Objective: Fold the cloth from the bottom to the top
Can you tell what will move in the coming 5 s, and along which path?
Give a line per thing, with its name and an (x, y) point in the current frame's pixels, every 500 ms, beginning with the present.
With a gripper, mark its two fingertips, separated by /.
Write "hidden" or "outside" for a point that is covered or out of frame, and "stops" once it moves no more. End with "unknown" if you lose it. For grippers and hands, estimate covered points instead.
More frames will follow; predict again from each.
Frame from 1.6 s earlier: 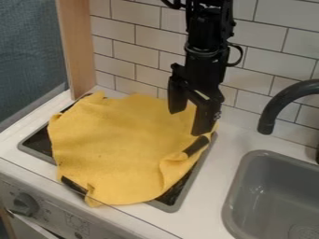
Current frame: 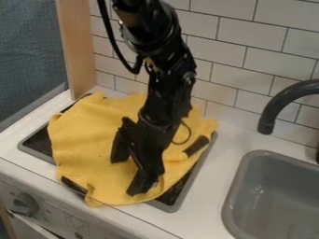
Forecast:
yellow cloth: (127, 145) (127, 144) (126, 144) (126, 143) (130, 138) (135, 131) (140, 124) (143, 121) stops
black robot gripper: (117, 161)/(134, 194) (113, 169)/(126, 194) (109, 177)/(119, 194) (105, 185)/(111, 194) (113, 164)/(119, 170) (124, 135)/(130, 140) (135, 106)/(141, 110) (145, 97)/(151, 100) (149, 105)/(155, 108) (147, 118)/(153, 121) (146, 112)/(155, 116)

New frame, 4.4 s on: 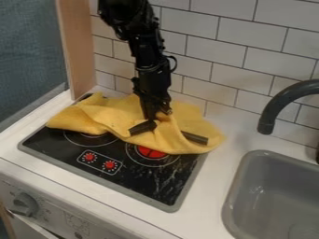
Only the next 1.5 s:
yellow cloth: (142, 123) (143, 123) (145, 121) (148, 119)
black robot gripper: (147, 118)/(153, 120) (145, 115)/(154, 119) (147, 98)/(161, 106) (148, 84)/(167, 95)

